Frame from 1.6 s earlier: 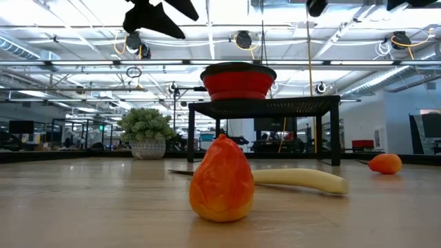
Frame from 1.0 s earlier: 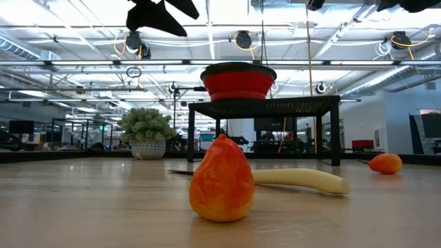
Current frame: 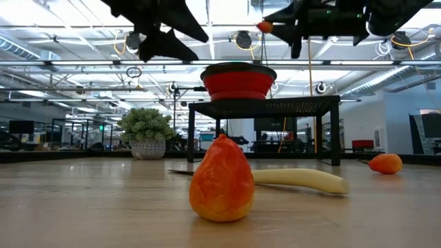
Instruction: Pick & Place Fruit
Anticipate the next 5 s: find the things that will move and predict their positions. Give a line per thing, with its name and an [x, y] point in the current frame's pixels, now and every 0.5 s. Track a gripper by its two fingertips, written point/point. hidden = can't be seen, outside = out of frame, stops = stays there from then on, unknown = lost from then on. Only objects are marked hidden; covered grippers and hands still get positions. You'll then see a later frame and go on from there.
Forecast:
small red-orange fruit: [265, 27] [259, 44] [254, 61] hidden hidden hidden hidden hidden hidden hidden hidden
robot's left gripper: [198, 57]/[206, 39] [189, 59]/[193, 43] [161, 44]/[163, 27] [143, 40]/[143, 22] [140, 38]/[138, 20] [140, 38]/[138, 19] [140, 37]/[138, 18] [140, 37]/[138, 18] [139, 33]/[133, 13] [138, 39]/[132, 20] [138, 39]/[132, 20]
robot's right gripper: [263, 18]/[262, 26] [258, 42]/[260, 47] [250, 52]/[251, 57] [250, 65]/[252, 68] [250, 67]/[252, 70] [250, 67]/[252, 71] [250, 60]/[254, 67] [260, 27]/[261, 31] [273, 12]/[273, 12] [287, 12]/[287, 12] [324, 4]/[324, 4]

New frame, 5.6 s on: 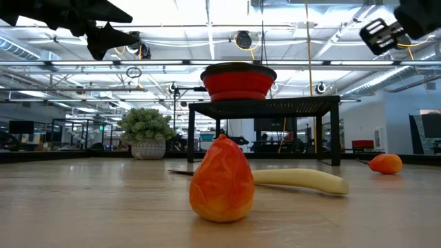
robot's left gripper: [138, 39]/[132, 20] [138, 38]/[132, 20] [138, 39]/[132, 21] [138, 39]/[132, 21] [138, 39]/[132, 21] [138, 39]/[132, 21] [138, 39]/[132, 21] [138, 39]/[132, 21] [138, 39]/[132, 22] [137, 43]/[130, 28] [135, 48]/[128, 32]
robot's right gripper: [433, 24]/[433, 24] outside outside outside outside outside outside outside outside outside outside

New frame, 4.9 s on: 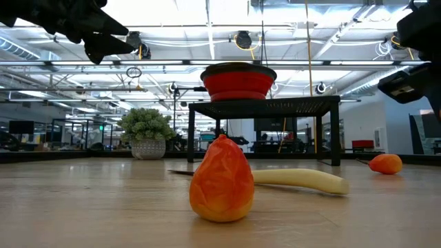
robot's right gripper: outside [421, 97]/[407, 106] [310, 6]/[308, 20] outside outside outside [252, 6]/[255, 9] [246, 52]/[250, 53] [250, 71]/[254, 73] [246, 72]/[251, 75] [245, 69]/[250, 72]

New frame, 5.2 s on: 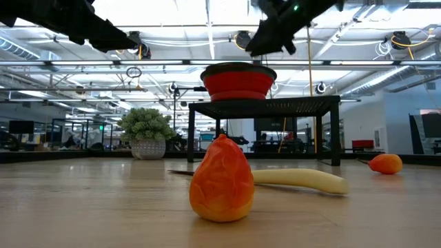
robot's left gripper: [136, 44]/[126, 37] [136, 44]/[126, 37] [136, 44]/[126, 37] [136, 44]/[126, 37] [129, 34]/[113, 23] [113, 39]/[92, 28] [106, 59]/[86, 49] [106, 70]/[87, 62] [106, 69]/[88, 59] [106, 67]/[88, 56] [108, 67]/[91, 60]
robot's right gripper: [246, 51]/[250, 55] [266, 16]/[266, 17] [312, 11]/[312, 11] [343, 52]/[343, 52] [352, 64]/[350, 66] [359, 83]/[354, 89] [371, 103]/[367, 108] [373, 113]/[369, 117] [357, 115]/[356, 119] [360, 116]/[358, 120] [371, 136]/[369, 139]

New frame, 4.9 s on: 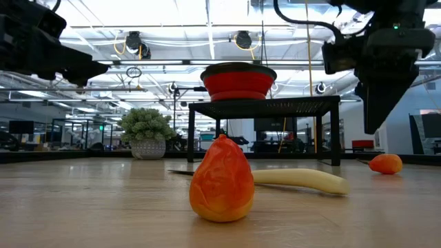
orange pear with stem: [385, 164] [385, 164] [385, 164] [388, 164] [389, 164] [398, 164] [399, 164] [399, 164] [399, 163] [373, 143] [288, 65]
robot's left gripper: [108, 68]/[90, 59] [108, 67]/[92, 58] [109, 67]/[93, 59] [109, 67]/[93, 60] [104, 67]/[98, 64] [101, 69]/[100, 69] [101, 69]/[100, 69] [101, 69]/[100, 68] [101, 69]/[100, 69] [101, 69]/[100, 69] [101, 73]/[99, 72]
robot's right gripper: [369, 129]/[367, 132] [375, 145]/[373, 148] [372, 148]/[371, 150] [368, 160]/[367, 160] [367, 161]/[367, 162] [379, 163]/[378, 164] [374, 163]/[373, 164] [371, 175]/[369, 175] [373, 176]/[372, 176] [349, 155]/[349, 155] [254, 49]/[254, 49]

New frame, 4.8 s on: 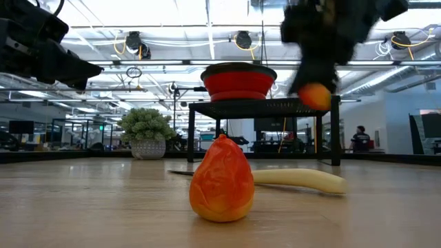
orange pear with stem: [314, 96] [249, 19] [243, 11] [237, 4] [236, 4] [239, 18] [243, 37] hidden hidden hidden hidden
robot's right gripper: [287, 97]/[287, 97] [235, 9]/[235, 9] outside outside outside [233, 0]/[233, 0] [244, 40]/[244, 40] [248, 52]/[248, 52] [243, 52]/[243, 52] [242, 71]/[242, 71] [243, 74]/[243, 74]

